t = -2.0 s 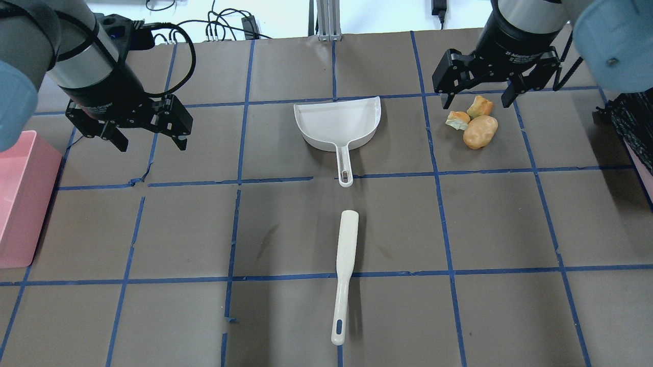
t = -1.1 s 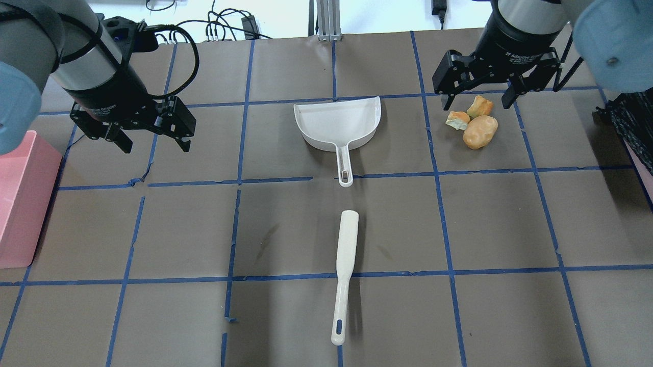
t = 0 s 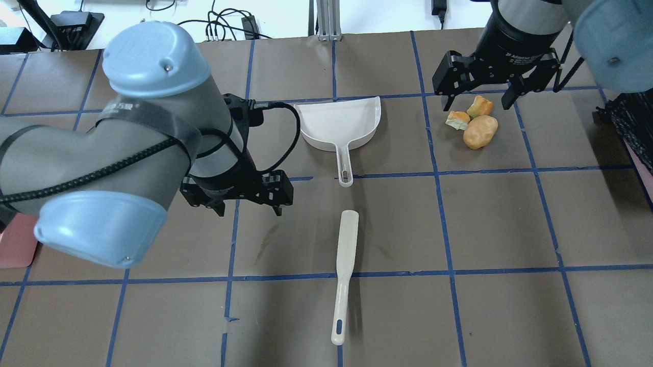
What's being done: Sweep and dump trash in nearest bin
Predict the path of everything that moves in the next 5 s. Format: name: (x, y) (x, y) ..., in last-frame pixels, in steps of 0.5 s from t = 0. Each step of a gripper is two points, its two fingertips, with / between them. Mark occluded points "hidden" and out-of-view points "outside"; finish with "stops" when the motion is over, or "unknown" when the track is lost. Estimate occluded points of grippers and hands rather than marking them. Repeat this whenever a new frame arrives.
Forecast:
white hand brush: (345, 275) (345, 275) (345, 275) (345, 275) (345, 275) (346, 275) (346, 275) (347, 273) (348, 262) (325, 235) (301, 209)
robot's left gripper: (225, 212)/(277, 211) (267, 243)/(317, 243) (297, 257)/(342, 257) (309, 282)/(355, 282) (317, 299)/(362, 302) (321, 308)/(365, 312) (327, 313)/(363, 318) (334, 312)/(347, 314) (338, 300)/(351, 303) (334, 282)/(348, 284) (300, 253)/(313, 254)
robot's right gripper: (446, 107)/(501, 106) (445, 113)/(500, 112) (445, 114)/(500, 113) (446, 113)/(501, 112) (446, 113)/(501, 112) (447, 113)/(502, 113) (446, 114)/(501, 114) (446, 114)/(501, 114) (443, 112)/(497, 111) (419, 123)/(465, 121) (400, 138)/(442, 135)

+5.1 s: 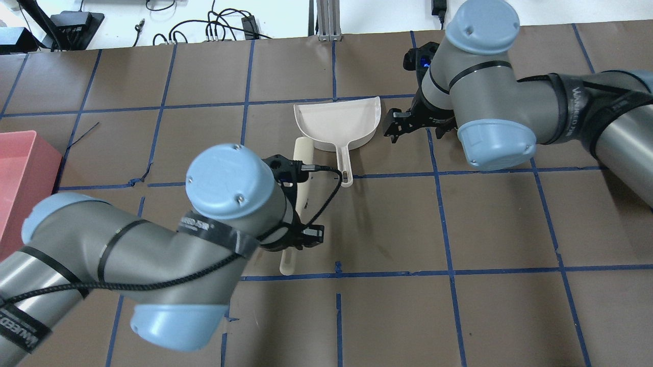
white hand brush: (297, 204) (254, 180) (233, 165) (218, 163) (216, 165) (216, 165) (229, 162) (290, 144) (370, 122) (427, 125) (453, 134)
white dustpan: (339, 129) (339, 129) (339, 129) (339, 129) (337, 123) (375, 100) (451, 75) (522, 69) (557, 86) (555, 106) (549, 116)
robot's left gripper: (288, 245)/(302, 246) (242, 216)/(255, 215) (227, 201)/(239, 200) (210, 198)/(223, 197) (208, 198)/(220, 197) (208, 199)/(221, 198) (218, 195)/(230, 195) (277, 183)/(289, 183) (366, 155)/(378, 154) (429, 156)/(441, 155) (448, 170)/(459, 168)
robot's right gripper: (395, 139)/(436, 136) (350, 147)/(388, 143) (323, 168)/(360, 163) (328, 170)/(356, 167) (338, 166)/(352, 164) (387, 132)/(401, 130) (483, 101)/(497, 97) (583, 90)/(593, 81) (637, 92)/(639, 81) (633, 102)/(629, 90) (618, 107)/(615, 96)

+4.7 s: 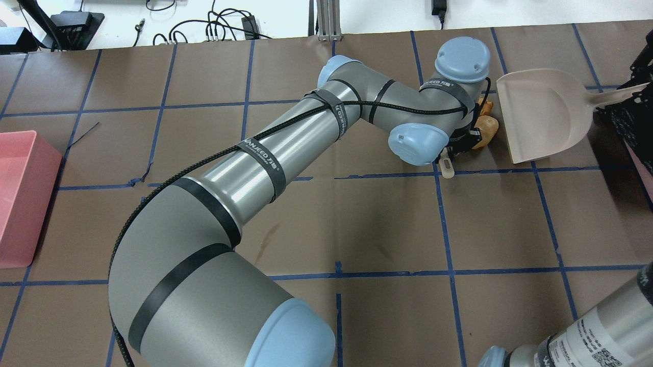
white hand brush: (445, 128) (457, 136) (470, 144) (488, 145) (506, 146) (521, 146) (521, 144) (489, 129) (470, 125) (463, 130) (464, 135)
white dustpan: (552, 112) (548, 118) (544, 124) (538, 124) (532, 124) stops
oval brown bread roll: (483, 131) hidden hidden hidden hidden hidden hidden (524, 152) stops
robot's left gripper: (436, 160)/(448, 159) (452, 174)/(464, 173) (469, 176)/(480, 175) (491, 172)/(503, 171) (504, 180)/(517, 179) (514, 181)/(527, 181) (514, 180)/(527, 182) (479, 160)/(492, 160) (462, 156)/(474, 155) (456, 161)/(467, 160) (462, 168)/(473, 167)
robot's right gripper: (627, 103)/(623, 91) (619, 112)/(616, 101) (618, 114)/(613, 103) (609, 111)/(604, 100) (604, 110)/(599, 99) stops

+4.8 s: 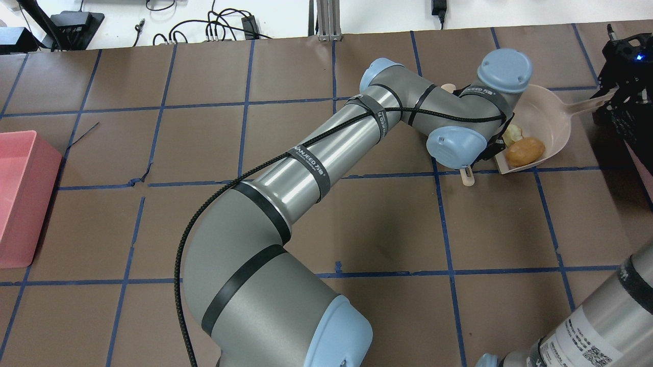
white hand brush: (458, 134) (475, 139) (491, 144) (514, 131) (510, 122) (458, 119) (376, 123) (314, 198) (303, 246) (318, 260) (325, 282)
white dustpan: (531, 124) (529, 124) (527, 123) (520, 123) (518, 122) (534, 108) (569, 83) (638, 63) hidden hidden hidden
oval brown bread roll: (524, 152) hidden hidden (507, 152) hidden hidden (557, 111) (645, 86) hidden hidden hidden
pale bread chunk: (511, 134) hidden hidden hidden hidden hidden (545, 88) (643, 63) hidden hidden hidden
robot's left gripper: (456, 166)/(467, 165) (472, 171)/(483, 170) (488, 178)/(500, 177) (511, 169)/(523, 169) (514, 164)/(528, 165) (449, 147)/(462, 147) (364, 170)/(377, 170) (304, 239)/(317, 240) (296, 286)/(309, 286) (314, 297)/(328, 296) (319, 326)/(333, 324)
robot's right gripper: (601, 111)/(595, 101) (600, 112)/(595, 101) (595, 111)/(590, 101) (584, 110)/(579, 100) (581, 109)/(576, 99) (588, 107)/(584, 96) (637, 105)/(636, 93) outside outside outside outside

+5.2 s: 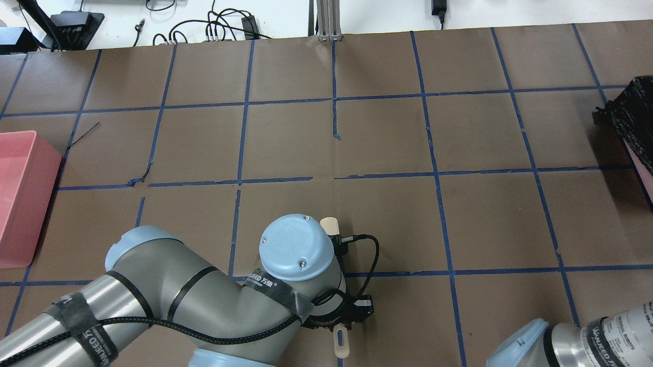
white dustpan: hidden hidden hidden (641, 112) (616, 106) (575, 95) (533, 84) (473, 73) (413, 67) (365, 88) (352, 101)
robot's left gripper: (333, 327)/(346, 325) (340, 327)/(354, 325) (338, 329)/(352, 327) (332, 333)/(345, 332) (331, 334)/(347, 333) (320, 329)/(363, 326) (322, 284)/(369, 283) (269, 208)/(316, 211) (180, 154)/(225, 158) (138, 148)/(187, 156) (142, 146)/(191, 152)
robot's right gripper: outside outside outside outside outside outside (600, 115)/(608, 107) (529, 98)/(540, 93) (445, 99)/(459, 95) (385, 120)/(399, 118) (355, 138)/(370, 137)

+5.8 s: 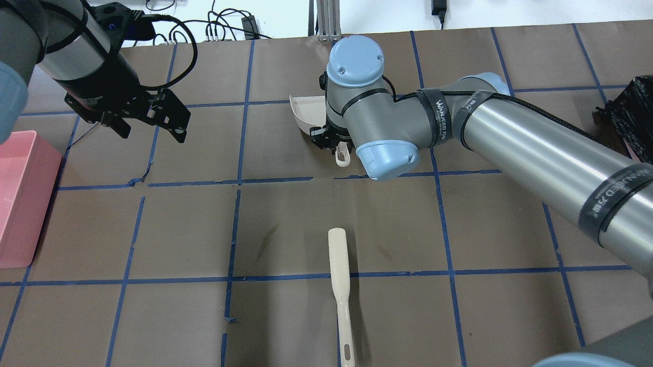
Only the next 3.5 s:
robot's left gripper: (131, 134)/(182, 138) (135, 137)/(186, 141) (140, 143)/(191, 143) (141, 145)/(193, 141) stops
robot's right gripper: (334, 152)/(348, 151) (333, 156)/(346, 155) (329, 160)/(346, 160) (317, 151)/(350, 150) (344, 109)/(386, 111) (416, 83)/(468, 86) (427, 98)/(483, 100) (430, 109)/(486, 111)

